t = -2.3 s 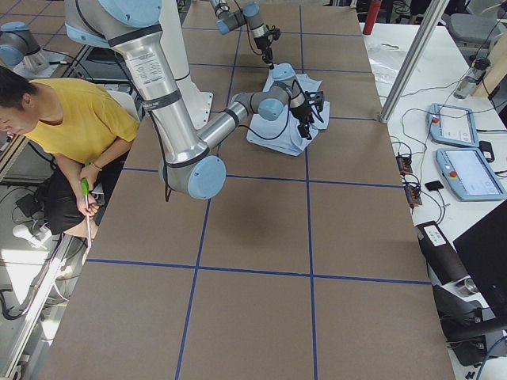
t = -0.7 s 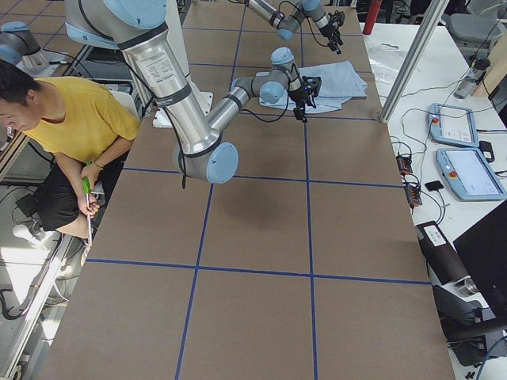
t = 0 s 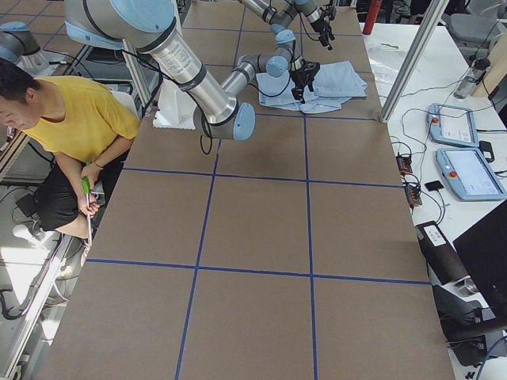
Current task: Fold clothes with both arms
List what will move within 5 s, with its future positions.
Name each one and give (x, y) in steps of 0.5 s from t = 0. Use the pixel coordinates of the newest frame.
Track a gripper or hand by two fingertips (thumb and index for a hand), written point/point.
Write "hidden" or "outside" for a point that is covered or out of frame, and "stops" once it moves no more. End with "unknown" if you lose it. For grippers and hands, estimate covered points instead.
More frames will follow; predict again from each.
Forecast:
light blue shirt: (308, 86) (308, 86) (308, 86) (308, 86) (308, 86) (308, 86) (308, 86) (308, 86) (308, 86) (305, 91) (302, 102)
robot's right gripper: (312, 92)/(304, 103) (309, 98)/(302, 106) (310, 102)/(305, 109) (310, 103)/(305, 110) (310, 105)/(305, 112) (309, 105)/(304, 112) (308, 104)/(303, 111) (307, 105)/(302, 112) (305, 108)/(305, 109) (301, 109)/(301, 109) (289, 121)/(288, 122)

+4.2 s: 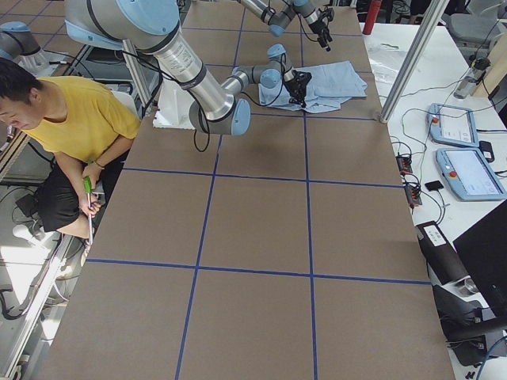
light blue shirt: (307, 85) (304, 97) (300, 107) stops
robot's right gripper: (305, 107)/(304, 107) (296, 115)/(295, 115) (284, 123)/(284, 124) (284, 118)/(281, 123) (297, 97)/(292, 110) (295, 98)/(294, 107) (292, 100)/(292, 106) (292, 106)/(293, 112) (292, 110)/(294, 115) (297, 115)/(300, 118) (294, 132)/(297, 136)

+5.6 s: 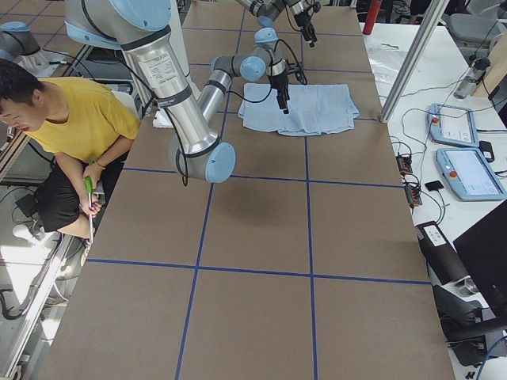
hand on the left: (97, 203)/(98, 211) (97, 203)/(98, 211) (97, 203)/(98, 211) (95, 199)/(96, 207) (89, 187)/(88, 194) (82, 174)/(80, 181) (80, 167)/(77, 174) (82, 166)/(78, 173) stops
hand on the right: (84, 177)/(93, 188) (84, 177)/(93, 188) (84, 177)/(93, 188) (83, 177)/(92, 188) (79, 179)/(89, 190) stops
robot's left gripper: (315, 43)/(313, 48) (280, 54)/(278, 54) (258, 75)/(259, 78) (250, 84)/(250, 88) (249, 86)/(250, 91) stops
robot's right gripper: (288, 101)/(287, 114) (285, 99)/(282, 115) (284, 101)/(280, 117) (283, 101)/(279, 117) (282, 101)/(279, 117) (277, 101)/(272, 117) (260, 103)/(250, 116) (254, 105)/(243, 113) (251, 108)/(241, 115) stops

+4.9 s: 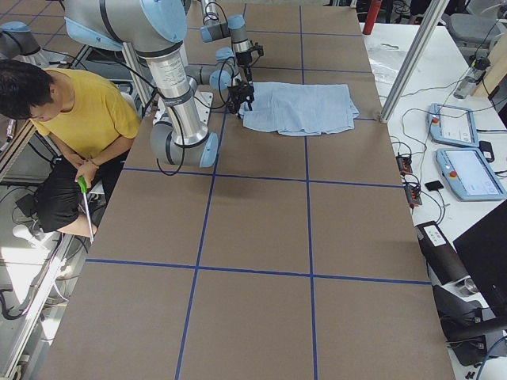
light blue shirt: (299, 108) (299, 108) (299, 108) (288, 107) (277, 107) (268, 107) (278, 109) (283, 110) (289, 110) (292, 109) (296, 108)
hand on the left: (85, 166)/(82, 173) (85, 166)/(82, 173) (86, 167)/(83, 174) (87, 179)/(86, 187) (89, 191)/(88, 201) (90, 203)/(91, 213) stops
robot's left gripper: (251, 89)/(251, 89) (251, 89)/(251, 89) (251, 88)/(251, 88) (247, 81)/(247, 81) (237, 72)/(237, 72) (231, 63)/(231, 63) (253, 69)/(253, 69) (279, 72)/(279, 72) (296, 79)/(296, 79) (303, 83)/(303, 83) (312, 78)/(312, 78)
robot's right gripper: (250, 111)/(240, 118) (250, 112)/(245, 115) (249, 114)/(249, 114) (250, 109)/(250, 110) (236, 96)/(236, 97) (230, 89)/(229, 89) (254, 85)/(254, 85) (287, 92)/(287, 92) (300, 98)/(300, 98) (303, 102)/(303, 102) (308, 101)/(308, 101)

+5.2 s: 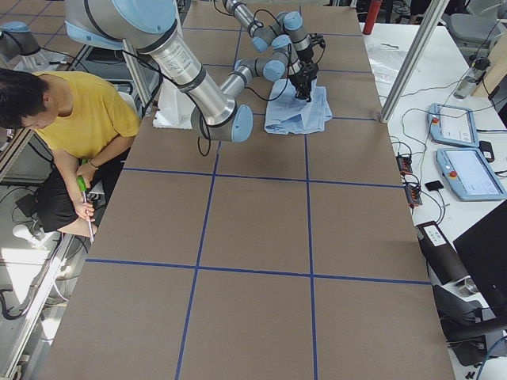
hand on the right: (77, 177)/(86, 188) (77, 177)/(86, 188) (77, 177)/(86, 188) (78, 176)/(87, 187) (78, 176)/(88, 186) (78, 176)/(87, 186) (80, 176)/(88, 186) (82, 176)/(91, 187) (87, 174)/(95, 184) (93, 169)/(101, 178) (95, 167)/(102, 174)
robot's left gripper: (314, 79)/(315, 79) (318, 75)/(320, 82) (314, 65)/(313, 74) (315, 60)/(313, 69) (315, 58)/(313, 66) (313, 56)/(311, 65) (306, 52)/(304, 59) (289, 33)/(285, 41) (291, 5)/(284, 15) outside outside
robot's right gripper: (310, 103)/(310, 103) (316, 97)/(313, 105) (304, 93)/(300, 105) (299, 102)/(296, 113) (320, 107)/(317, 117) (338, 99)/(335, 111) (333, 93)/(331, 105) (327, 107)/(328, 120) (319, 145)/(327, 161) (300, 195)/(306, 218) (261, 234)/(262, 261)

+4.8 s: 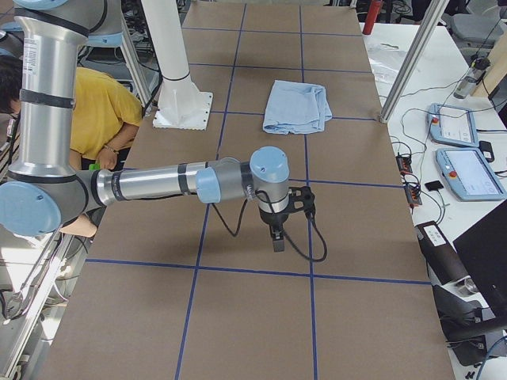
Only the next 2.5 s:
robot's right gripper: (274, 223)/(278, 249) (251, 240)/(250, 268) (248, 242)/(246, 270) stops

